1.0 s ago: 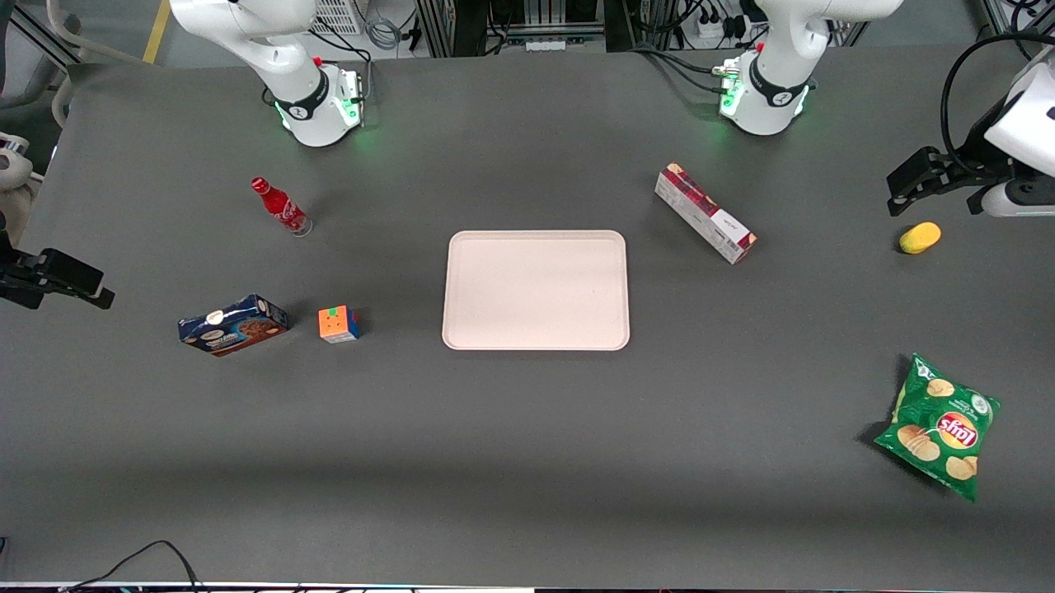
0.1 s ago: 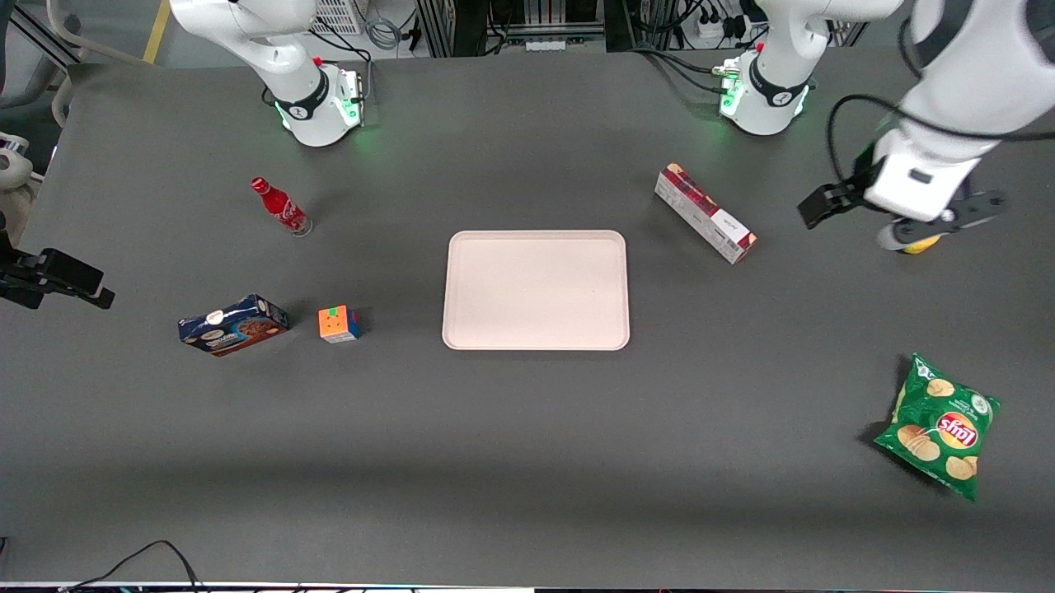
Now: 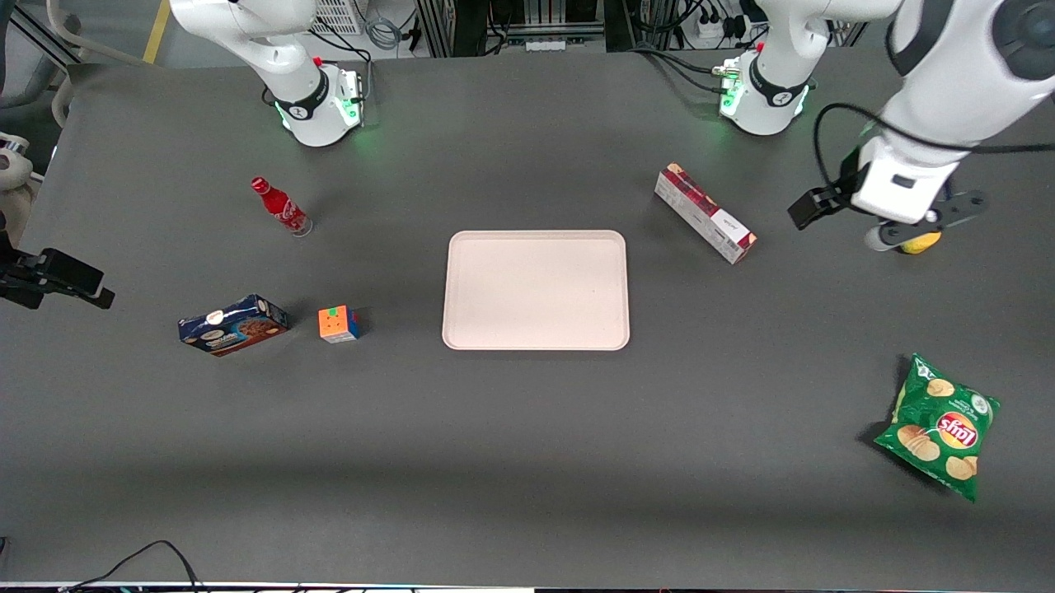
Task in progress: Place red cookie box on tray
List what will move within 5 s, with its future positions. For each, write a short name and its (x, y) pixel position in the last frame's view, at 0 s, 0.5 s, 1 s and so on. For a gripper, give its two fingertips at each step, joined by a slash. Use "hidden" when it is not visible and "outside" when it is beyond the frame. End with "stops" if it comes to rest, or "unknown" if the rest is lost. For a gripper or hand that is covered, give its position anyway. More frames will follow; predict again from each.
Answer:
red cookie box: (705, 212) (705, 212) (705, 212) (705, 212) (705, 212) (715, 216) (733, 223) (752, 229) (753, 237) (644, 239) (597, 269)
gripper: (802, 222)/(859, 199) (753, 205)/(794, 175) (730, 208)/(760, 178) (696, 216)/(722, 186) (695, 216)/(722, 188) (698, 212)/(715, 198) (710, 203)/(715, 199) (735, 217)/(742, 215) (743, 231)/(751, 231) (641, 227)/(649, 228) (598, 258)/(605, 258)

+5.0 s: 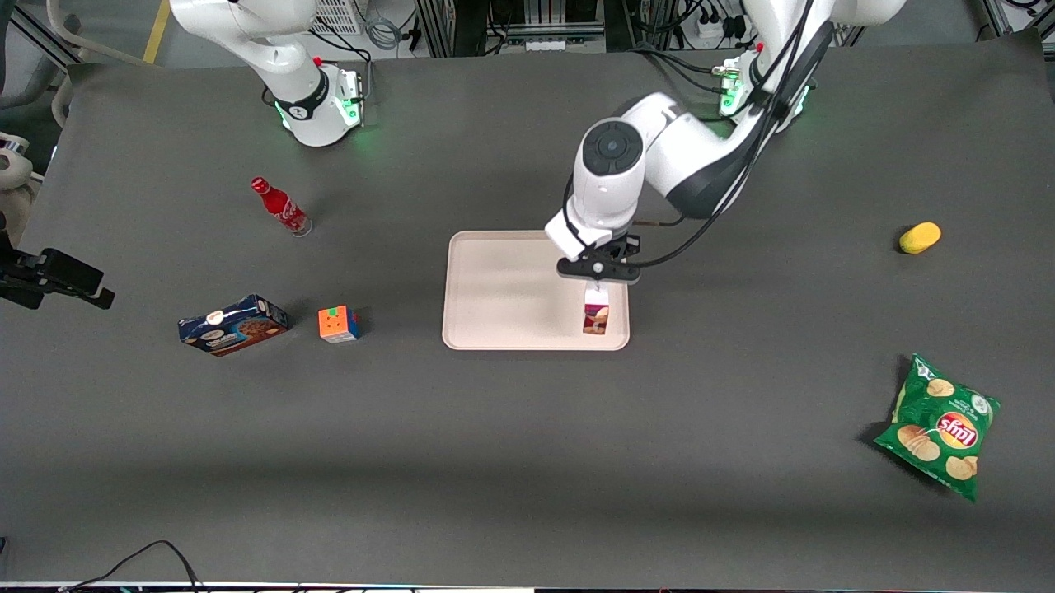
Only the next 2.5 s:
gripper: (598, 259)/(605, 260) (597, 271)/(603, 271) (592, 274)/(606, 274) (584, 289)/(629, 286) (688, 309)/(744, 305) (859, 258)/(928, 256)

